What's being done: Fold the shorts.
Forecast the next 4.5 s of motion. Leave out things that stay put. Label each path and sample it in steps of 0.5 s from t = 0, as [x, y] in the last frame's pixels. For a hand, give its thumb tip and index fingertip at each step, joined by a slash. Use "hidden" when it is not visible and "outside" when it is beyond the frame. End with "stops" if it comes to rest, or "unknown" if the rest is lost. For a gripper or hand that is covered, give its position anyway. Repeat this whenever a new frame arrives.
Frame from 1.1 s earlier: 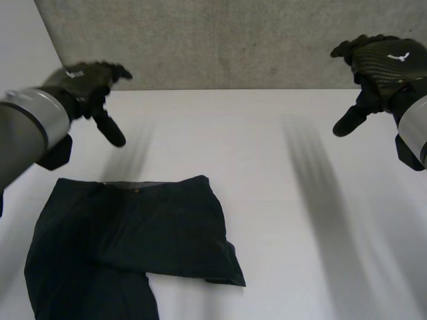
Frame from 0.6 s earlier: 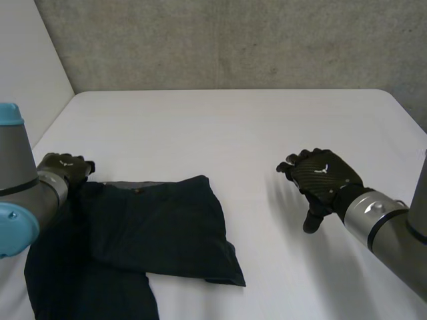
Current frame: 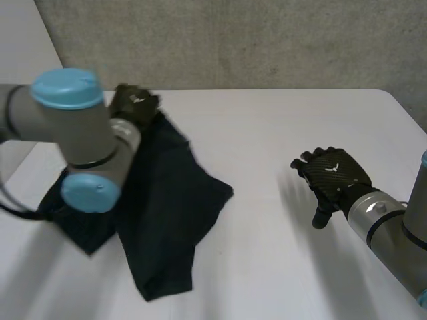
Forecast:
dark shorts: [143, 200] [161, 194] [179, 188] [189, 185] [189, 185] [189, 185] [188, 183] [186, 179] [189, 178] [201, 197]
left robot hand: [150, 125]/[158, 109] [141, 175]/[148, 148] [132, 225]/[139, 187] [127, 253]/[133, 210] [128, 247]/[135, 207] [130, 242]/[137, 204] [131, 240]/[138, 205] [133, 235]/[140, 203] [141, 212]/[151, 192] [159, 235]/[175, 209]
right robot hand: [318, 225]/[292, 165] [291, 225]/[269, 173] [264, 226]/[245, 181] [248, 227]/[232, 186] [249, 228]/[233, 187] [250, 228]/[235, 189] [250, 212]/[235, 180] [252, 186]/[238, 164] [269, 188]/[254, 160] [286, 240]/[268, 208]

